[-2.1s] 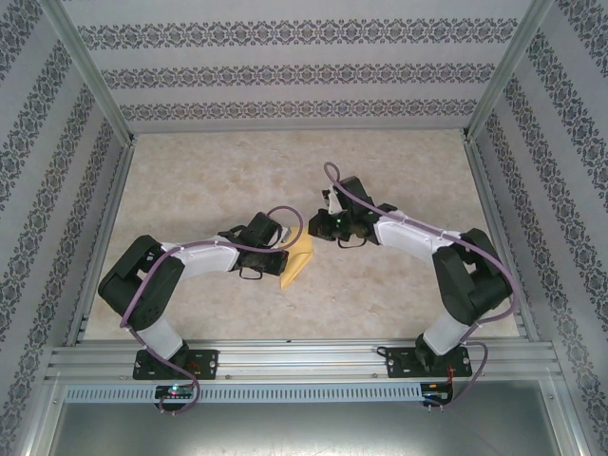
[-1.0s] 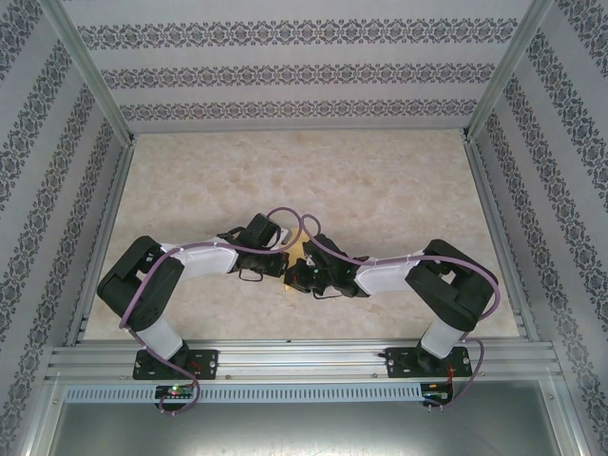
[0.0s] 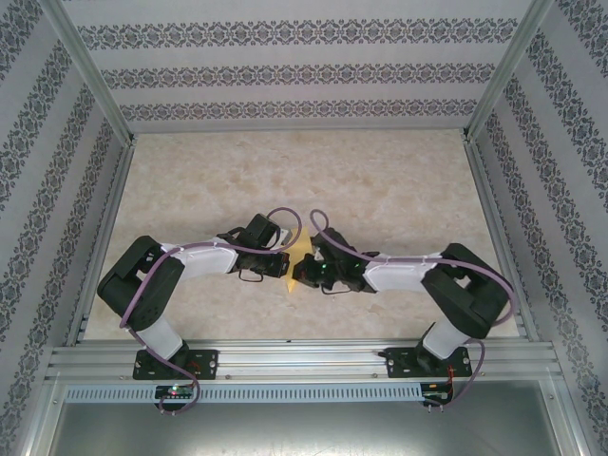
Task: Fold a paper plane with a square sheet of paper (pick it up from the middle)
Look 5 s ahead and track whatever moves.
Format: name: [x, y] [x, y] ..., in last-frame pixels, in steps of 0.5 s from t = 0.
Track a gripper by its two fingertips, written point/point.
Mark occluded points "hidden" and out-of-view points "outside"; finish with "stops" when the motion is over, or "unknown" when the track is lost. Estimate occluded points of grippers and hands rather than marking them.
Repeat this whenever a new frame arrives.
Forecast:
robot's right gripper: [294, 276]/[294, 276] [302, 236]/[303, 236] [305, 246]/[305, 246] [305, 246]/[305, 246] [304, 246]/[304, 246] [304, 246]/[304, 246] [304, 246]/[304, 246] [305, 245]/[305, 245] [299, 262]/[299, 262] [289, 280]/[289, 280] [292, 286]/[293, 287]

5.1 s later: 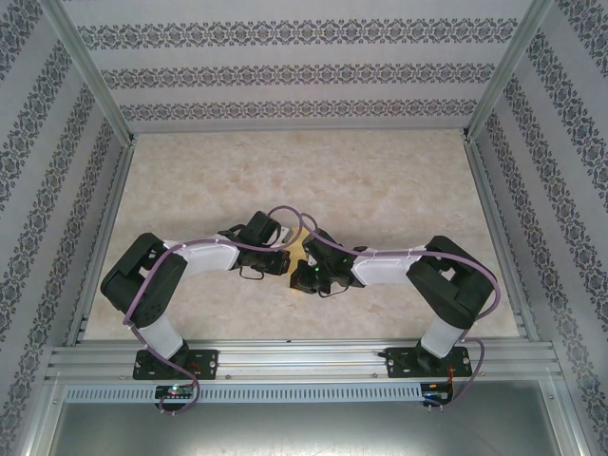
robot's right gripper: [292, 287]/[293, 287] [294, 286]/[294, 286] [294, 286]/[294, 286] [297, 286]/[298, 287] [296, 274]/[297, 274] [303, 277]/[303, 277] [301, 258]/[301, 258] [304, 258]/[304, 258] [305, 230]/[305, 230] [306, 240]/[306, 240] [313, 246]/[314, 246]

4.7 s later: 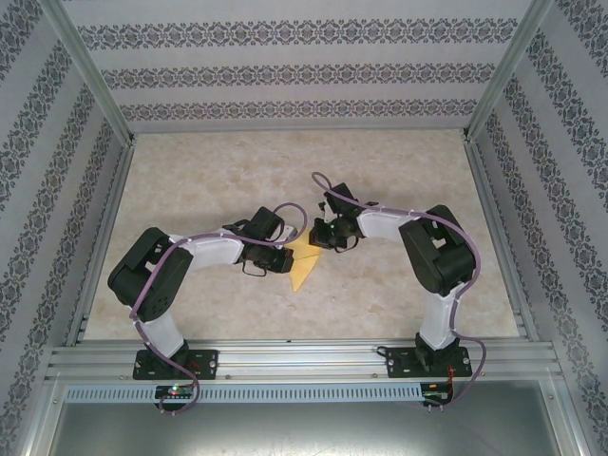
robot's left gripper: [290, 267]/[290, 267] [291, 267]/[292, 267] [291, 267]/[292, 267] [291, 267]/[292, 267] [291, 267]/[292, 267] [291, 267]/[292, 267] [291, 267]/[292, 267] [291, 267]/[292, 267] [280, 265]/[285, 267] [289, 279]/[289, 279] [290, 285]/[291, 285]
robot's right gripper: [311, 244]/[312, 244] [313, 240]/[314, 241] [306, 263]/[307, 263] [307, 266]/[307, 266] [311, 258]/[312, 259] [315, 253]/[315, 253] [316, 255]/[316, 255] [303, 255]/[303, 256] [302, 266]/[302, 266] [298, 269]/[298, 269] [298, 268]/[299, 269]

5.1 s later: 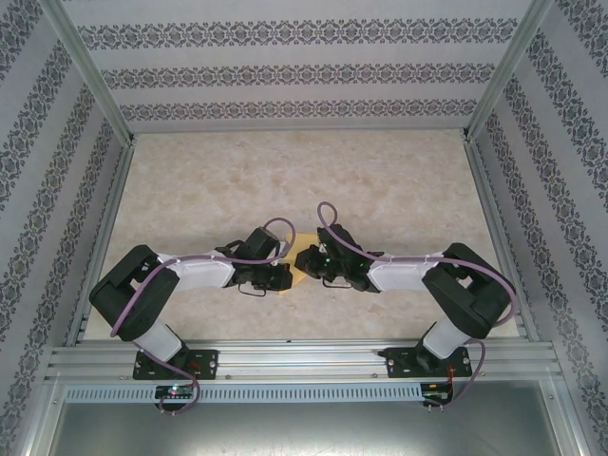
robot's left gripper: [290, 285]/[291, 285] [289, 285]/[290, 285] [289, 285]/[290, 285] [289, 285]/[290, 285] [288, 286]/[289, 286] [282, 295]/[282, 295] [272, 301]/[272, 301] [281, 274]/[282, 274] [285, 274]/[287, 274] [296, 266]/[297, 266] [288, 275]/[288, 275]
robot's right gripper: [295, 264]/[297, 264] [292, 270]/[292, 270] [306, 264]/[306, 265] [301, 256]/[301, 256] [294, 273]/[294, 273] [294, 273]/[294, 273] [295, 272]/[295, 272] [303, 254]/[311, 258] [310, 265]/[320, 270] stops

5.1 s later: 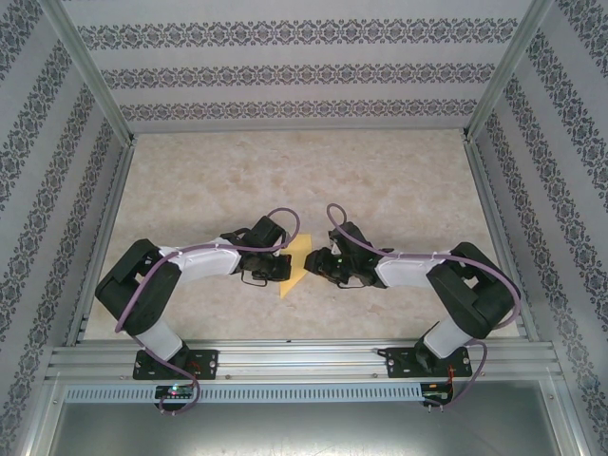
robot's left gripper: [287, 275]/[287, 275] [286, 277]/[286, 277] [285, 277]/[286, 277] [276, 272]/[282, 273] [264, 276]/[274, 278] [271, 281]/[283, 286] [270, 278]/[283, 283] [269, 281]/[278, 284] [271, 282]/[276, 283] [277, 283]/[278, 283] [282, 289]/[283, 289]
robot's right gripper: [306, 266]/[316, 271] [300, 262]/[310, 268] [296, 262]/[304, 266] [295, 267]/[296, 267] [288, 265]/[288, 265] [285, 253]/[292, 258] [282, 254]/[286, 256] [282, 257]/[285, 259] [283, 256]/[285, 258] [291, 254]/[297, 257] [296, 259]/[299, 260]

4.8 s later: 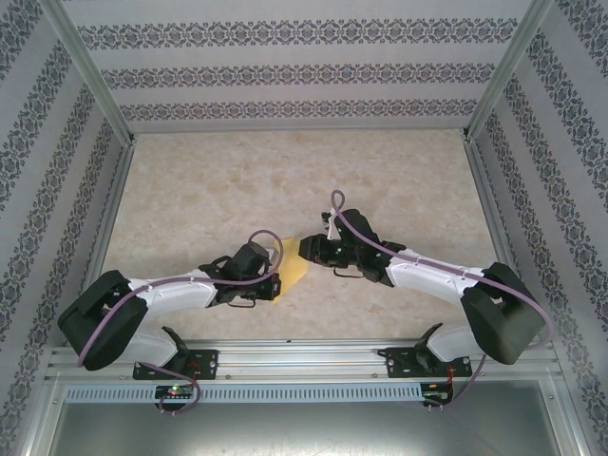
robot's right gripper: [298, 250]/[304, 252] [289, 271]/[291, 272] [279, 268]/[281, 268] [281, 266]/[283, 267] [282, 265]/[284, 266] [282, 265]/[284, 266] [283, 261]/[286, 261] [279, 262]/[281, 263] [281, 260]/[283, 261] [277, 259]/[279, 260] [273, 261]/[275, 262]

